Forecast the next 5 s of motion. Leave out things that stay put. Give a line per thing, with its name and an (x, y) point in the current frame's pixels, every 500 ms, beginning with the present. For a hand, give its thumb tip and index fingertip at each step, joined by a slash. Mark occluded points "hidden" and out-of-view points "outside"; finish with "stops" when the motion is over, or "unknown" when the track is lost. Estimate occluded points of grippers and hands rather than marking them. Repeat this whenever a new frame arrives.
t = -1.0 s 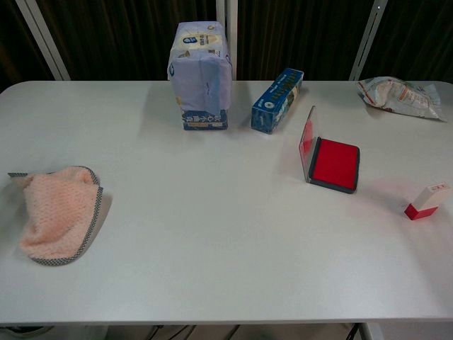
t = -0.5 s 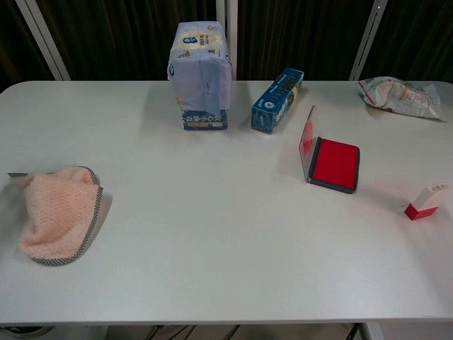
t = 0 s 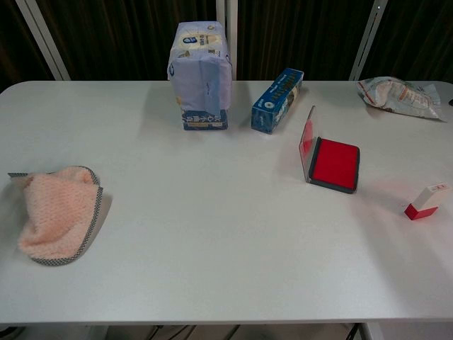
white and red stamp: (427, 201) (427, 201) (427, 201) (427, 201) (426, 200) (425, 194) (410, 166) (362, 143) (341, 152) (340, 151) (351, 143)
right robot hand: (452, 159)/(449, 103) (452, 202)/(409, 147) (431, 210)/(407, 180) (427, 205)/(413, 183) (427, 201)/(420, 186) (426, 196)/(420, 183) (411, 167)/(406, 156) (360, 143)/(353, 133) (339, 153)/(332, 143) (337, 153)/(331, 143) (348, 144)/(343, 134)

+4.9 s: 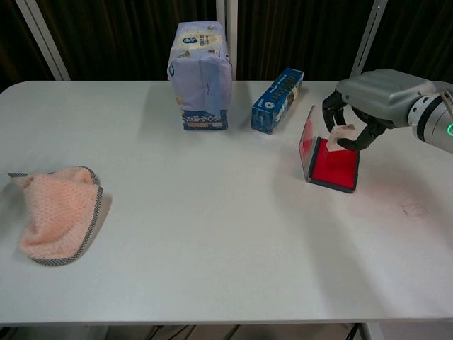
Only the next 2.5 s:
white and red stamp: (340, 140) (392, 154) (415, 185) (410, 191) stops
right robot hand: (337, 142)/(332, 132) (392, 153)/(386, 142) (415, 184)/(410, 174) (411, 191)/(405, 180) (412, 191)/(401, 181) (415, 189)/(393, 175)

